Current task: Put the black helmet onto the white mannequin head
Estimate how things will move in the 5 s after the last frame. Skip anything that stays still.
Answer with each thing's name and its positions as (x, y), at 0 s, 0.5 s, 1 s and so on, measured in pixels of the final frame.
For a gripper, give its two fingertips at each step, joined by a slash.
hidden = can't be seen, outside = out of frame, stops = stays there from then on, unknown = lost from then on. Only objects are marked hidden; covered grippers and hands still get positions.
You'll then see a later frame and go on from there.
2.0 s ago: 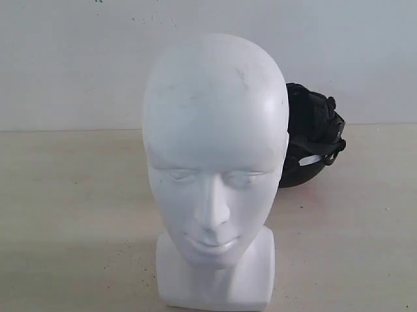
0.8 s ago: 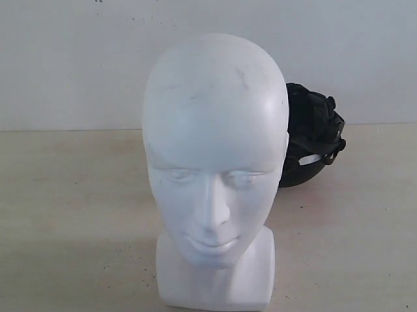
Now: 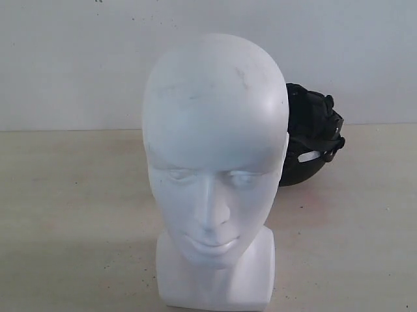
black helmet with tinted visor: (287, 135) (287, 135) (287, 135) (287, 135) (287, 135) (287, 138) (288, 147) (343, 167) (390, 220) (386, 230) (385, 224)
right black gripper: outside outside (349, 104)/(383, 112) (317, 127)/(344, 139) (315, 134)/(337, 147) (321, 138)/(335, 149) (332, 142)/(340, 147) (373, 150)/(381, 155) (396, 179)/(404, 183) (382, 182)/(390, 187) (373, 174)/(381, 181)

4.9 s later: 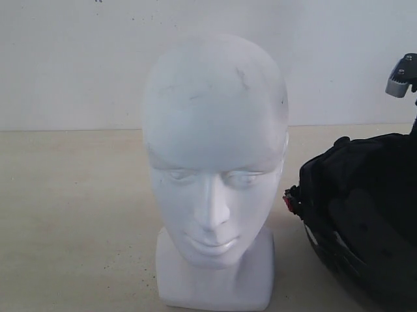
black helmet with tinted visor: (387, 226) (379, 216) (378, 213) (384, 213) stops
right black gripper: (374, 177)/(382, 183) (367, 165)/(376, 171) (366, 159)/(375, 166) (369, 155)/(388, 166) (363, 151)/(393, 161) (355, 146)/(395, 155) (343, 171)/(378, 180) (359, 207)/(389, 219) (365, 224)/(391, 244) (350, 223)/(373, 242) (335, 221)/(355, 241)

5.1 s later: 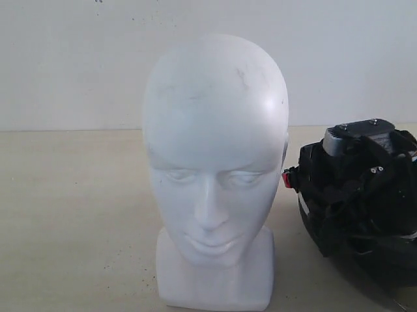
black helmet with tinted visor: (386, 213) (386, 213) (386, 213) (387, 213) (390, 212) (385, 208) (387, 191) (401, 114) (404, 16) (329, 3) hidden
right black gripper: (332, 221)/(352, 240) (326, 217)/(344, 236) (319, 213)/(336, 232) (316, 211)/(327, 224) (316, 195)/(324, 205) (314, 180)/(322, 189) (322, 163)/(329, 172) (353, 78)/(361, 87) outside outside outside

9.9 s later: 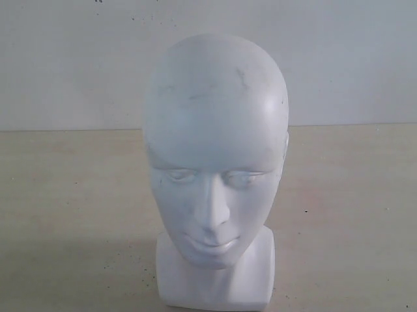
black helmet with tinted visor: hidden hidden hidden hidden (78, 3) (98, 7) (98, 8) (102, 5) (117, 0) (114, 10) (114, 18)

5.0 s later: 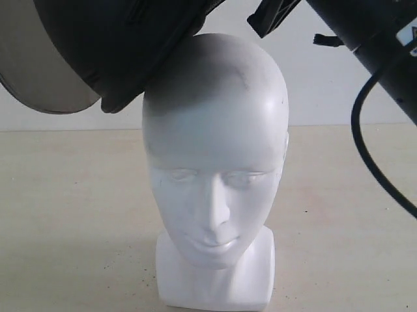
black helmet with tinted visor: (114, 18) (124, 33) (130, 37) (136, 41) (137, 43) (139, 44) (143, 47) (147, 45) (160, 58) (163, 56) (164, 55)
right black gripper: outside (241, 0)/(248, 0) (254, 2)/(261, 0) (264, 4)/(271, 0) (266, 6)/(274, 1) (268, 8)/(276, 1) (275, 12)/(282, 3) (279, 10)/(286, 2) (292, 30)/(295, 21) (294, 35)/(297, 25) (295, 37)/(298, 28)

